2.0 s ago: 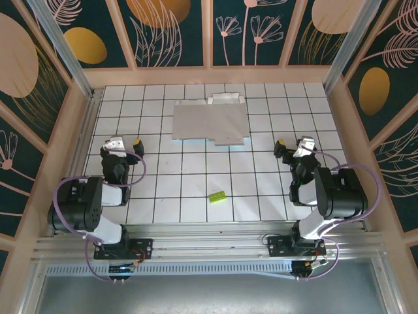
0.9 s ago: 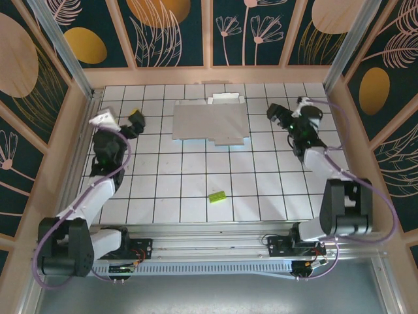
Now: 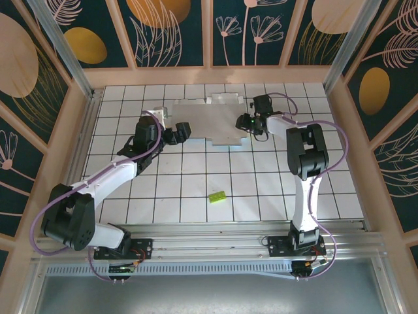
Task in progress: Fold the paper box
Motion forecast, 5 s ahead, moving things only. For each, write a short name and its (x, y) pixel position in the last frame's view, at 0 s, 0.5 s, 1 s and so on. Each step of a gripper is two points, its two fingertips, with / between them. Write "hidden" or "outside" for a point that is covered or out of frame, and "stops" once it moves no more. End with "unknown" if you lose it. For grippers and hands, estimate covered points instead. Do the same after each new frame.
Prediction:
white and blue paper box: (210, 121) (204, 120) (204, 120) (204, 120) (206, 118) (217, 110) (215, 118) (210, 131) (209, 133) (207, 135) (208, 138)
robot's left gripper: (167, 127)/(187, 125) (163, 127)/(181, 120) (164, 106)/(184, 103) (162, 118)/(182, 117) (162, 120)/(182, 119) (170, 111)/(189, 114) (171, 93)/(188, 112) (172, 78)/(187, 101) (181, 88)/(192, 112) (184, 101)/(188, 110) (190, 112)/(190, 112)
robot's right gripper: (238, 125)/(247, 128) (240, 128)/(241, 128) (238, 123)/(246, 125) (235, 132)/(241, 141) (238, 139)/(238, 139) (255, 118)/(255, 118) (232, 112)/(232, 112) (231, 99)/(231, 99) (227, 99)/(228, 99) (227, 101)/(227, 101) (225, 97)/(234, 93)

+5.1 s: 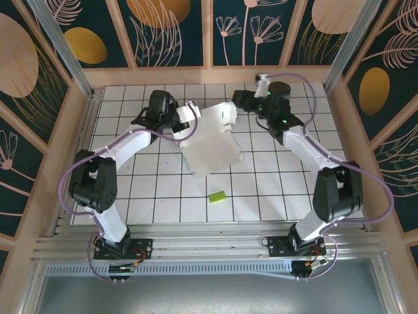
robot's left gripper: (191, 113)/(191, 114) (195, 116)/(195, 116) (194, 115)/(194, 115) (195, 114)/(195, 115) (172, 95)/(186, 97) (175, 118)/(181, 112) (182, 121)/(186, 116) (183, 120)/(187, 116) (183, 120)/(187, 115) (180, 121)/(184, 116) (183, 122)/(186, 119)
robot's right gripper: (233, 94)/(241, 94) (218, 108)/(220, 118) (207, 107)/(207, 111) (207, 110)/(207, 111) stops

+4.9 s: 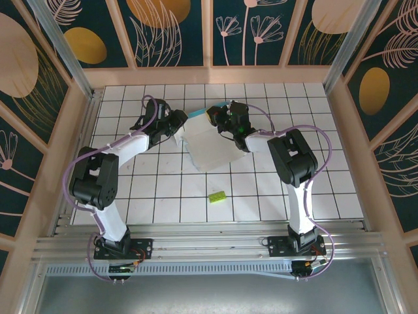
white and blue paper box: (210, 137) (210, 137) (210, 137) (210, 137) (210, 137) (210, 137) (210, 137) (210, 137) (210, 137) (212, 137) (218, 141)
robot's left gripper: (182, 121)/(186, 117) (178, 127)/(183, 122) (184, 146)/(189, 142) (183, 143)/(188, 139) (184, 140)/(187, 137) (190, 138)/(193, 136) (187, 135)/(193, 132) (185, 134)/(190, 132) (154, 114)/(161, 113) (172, 128)/(177, 128) (181, 130)/(186, 129)

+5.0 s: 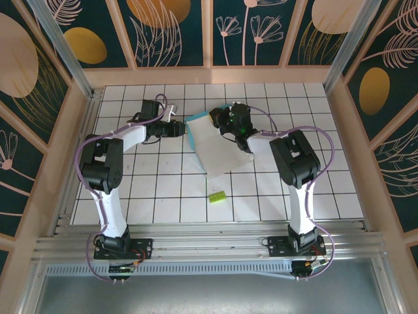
robot's left gripper: (181, 130)/(186, 130) (179, 140)/(184, 140) (187, 139)/(191, 140) (192, 139)/(197, 141) (185, 139)/(191, 141) (183, 140)/(191, 143) (166, 125)/(176, 130) (175, 129)/(183, 136) (183, 130)/(188, 135) (187, 131)/(191, 136) (186, 130)/(194, 138)
robot's right gripper: (209, 113)/(209, 114) (210, 114)/(210, 115) (210, 115)/(210, 115) (212, 116)/(212, 117) (215, 121)/(215, 121) (214, 121)/(214, 121) (215, 116)/(215, 116) stops

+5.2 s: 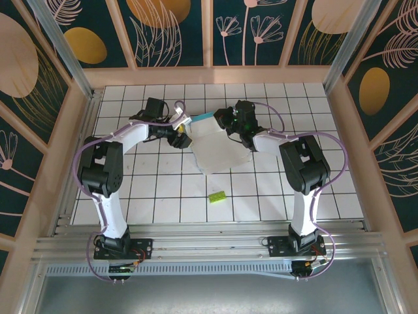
white and blue paper box: (219, 140) (219, 140) (219, 140) (219, 140) (220, 140) (221, 140) (221, 141) (222, 143) (222, 145) (223, 148) (223, 144)
robot's left gripper: (184, 130)/(191, 141) (179, 130)/(184, 142) (181, 128)/(184, 136) (185, 128)/(188, 133) (189, 128)/(192, 133) (194, 125)/(198, 128) (194, 124)/(197, 126) (189, 130)/(195, 133) (191, 137)/(200, 140) (192, 136)/(204, 142) (181, 130)/(196, 135)

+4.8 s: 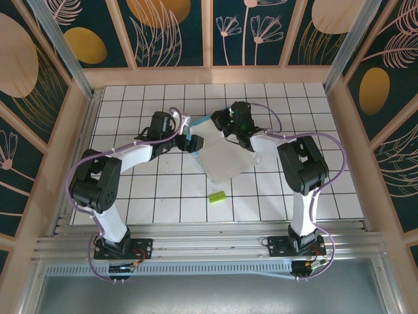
white and blue paper box: (223, 144) (223, 145) (224, 145) (224, 145) (227, 145) (231, 144) (233, 144) (233, 146) (232, 146) (231, 143) (229, 140)
robot's left gripper: (187, 134)/(203, 140) (182, 136)/(193, 141) (184, 142)/(191, 145) (189, 139)/(193, 141) (192, 138)/(196, 140) (197, 138)/(201, 139) (198, 138)/(204, 138) (199, 138)/(205, 138) (198, 127)/(202, 129) (200, 125)/(202, 130) (202, 123)/(204, 128)
robot's right gripper: (212, 117)/(212, 117) (214, 117)/(214, 118) (214, 117)/(214, 118) (214, 117)/(214, 118) (214, 117)/(214, 118) (215, 117)/(215, 117) (215, 117)/(215, 117) (214, 118)/(214, 118) (216, 119)/(221, 126) (230, 121)/(239, 108) (232, 107)/(234, 92)

